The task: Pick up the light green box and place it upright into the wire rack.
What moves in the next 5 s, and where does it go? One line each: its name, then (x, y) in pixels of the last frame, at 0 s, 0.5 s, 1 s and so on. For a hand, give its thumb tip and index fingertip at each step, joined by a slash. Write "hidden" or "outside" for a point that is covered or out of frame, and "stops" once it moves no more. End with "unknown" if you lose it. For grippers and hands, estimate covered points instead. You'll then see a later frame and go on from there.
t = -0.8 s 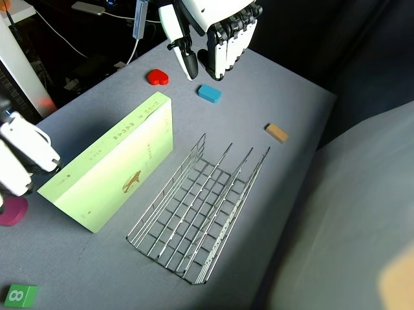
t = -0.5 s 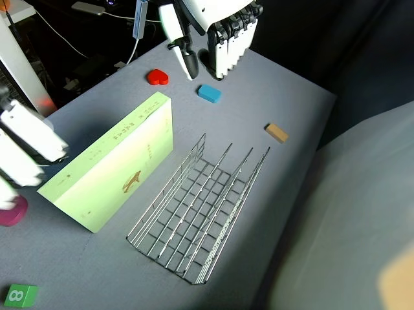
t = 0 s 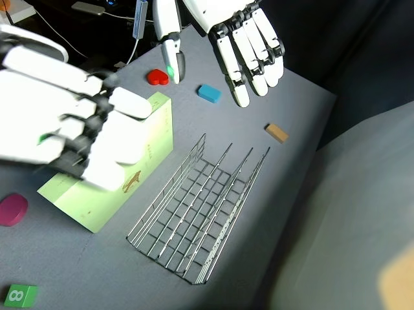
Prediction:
light green box: (115, 161) (115, 161) (115, 161) (115, 161) (115, 161) (113, 160) (101, 159) (105, 133) (129, 138) (155, 146) (168, 155)
left robot hand: (68, 110)/(151, 112) (79, 114)/(159, 119) (90, 117)/(168, 126) (99, 120)/(173, 132) (104, 122)/(172, 137) (109, 125)/(151, 137) (102, 125)/(139, 138) (107, 90)/(154, 108) (139, 65)/(197, 83) (152, 90)/(213, 95) (162, 109)/(219, 113)
right robot hand: (177, 82)/(244, 105) (193, 76)/(256, 95) (208, 71)/(267, 86) (218, 67)/(274, 80) (219, 67)/(274, 79) (218, 67)/(272, 80) stops

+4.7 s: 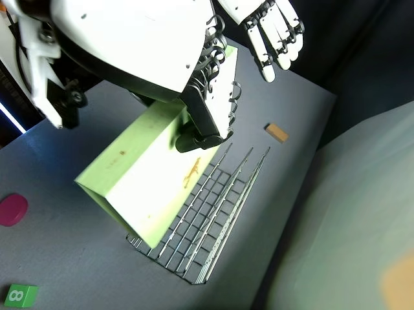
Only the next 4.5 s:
light green box: (166, 149) (170, 159) (175, 169) (179, 178) (179, 184) (180, 186) (181, 187) stops
left robot hand: (157, 100)/(220, 100) (166, 115)/(218, 121) (175, 129)/(216, 142) (181, 146)/(218, 156) (183, 154)/(219, 163) (180, 155)/(227, 166) (176, 142)/(260, 148) (135, 142)/(219, 149) (85, 147)/(159, 156) (53, 145)/(125, 147)
right robot hand: (217, 67)/(270, 81) (216, 67)/(269, 81) (214, 68)/(269, 82) (215, 67)/(268, 82) (212, 68)/(264, 83) (199, 71)/(253, 89) (181, 80)/(236, 102) (166, 87)/(222, 111) (151, 93)/(208, 118) (152, 93)/(193, 108)

